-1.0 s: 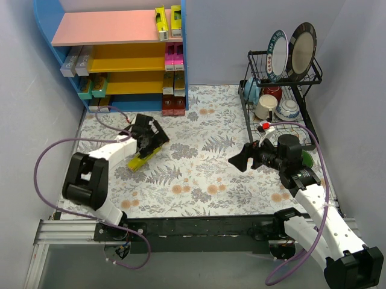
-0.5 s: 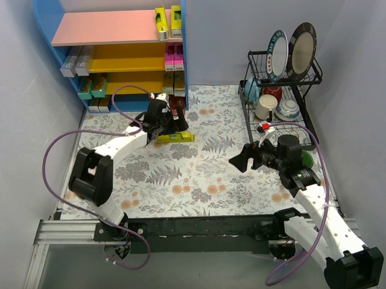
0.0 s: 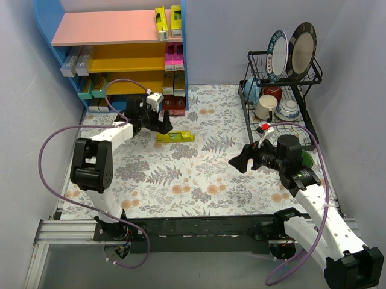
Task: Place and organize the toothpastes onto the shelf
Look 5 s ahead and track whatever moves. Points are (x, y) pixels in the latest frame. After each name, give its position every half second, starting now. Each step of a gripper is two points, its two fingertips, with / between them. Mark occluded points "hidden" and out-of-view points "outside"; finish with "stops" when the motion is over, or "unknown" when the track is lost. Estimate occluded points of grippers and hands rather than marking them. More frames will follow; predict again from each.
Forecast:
yellow toothpaste box: (176, 137) (176, 138) (174, 138) (173, 138) (175, 137) (170, 137) (157, 90) (143, 29) (144, 18) (148, 27) (150, 26)
robot's left gripper: (157, 122)/(172, 128) (164, 137)/(176, 142) (162, 150)/(178, 154) (159, 148)/(175, 152) (167, 150)/(176, 153) (164, 154)/(172, 155) (154, 113)/(162, 113) (142, 58)/(151, 57) (141, 37)/(150, 36) (138, 33)/(149, 31) (147, 30)/(156, 29)

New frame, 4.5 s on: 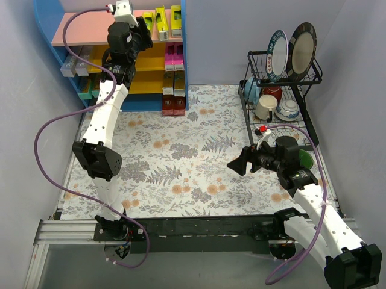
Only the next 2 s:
robot's left gripper: (138, 33)/(149, 31) (147, 30)/(156, 29) (146, 30)/(159, 28) (126, 25)/(144, 19) (86, 81)/(111, 74)
robot's right gripper: (227, 164)/(239, 156) (228, 164)/(239, 156) (228, 163)/(240, 156) (231, 159)/(245, 151) (260, 141)/(282, 137)

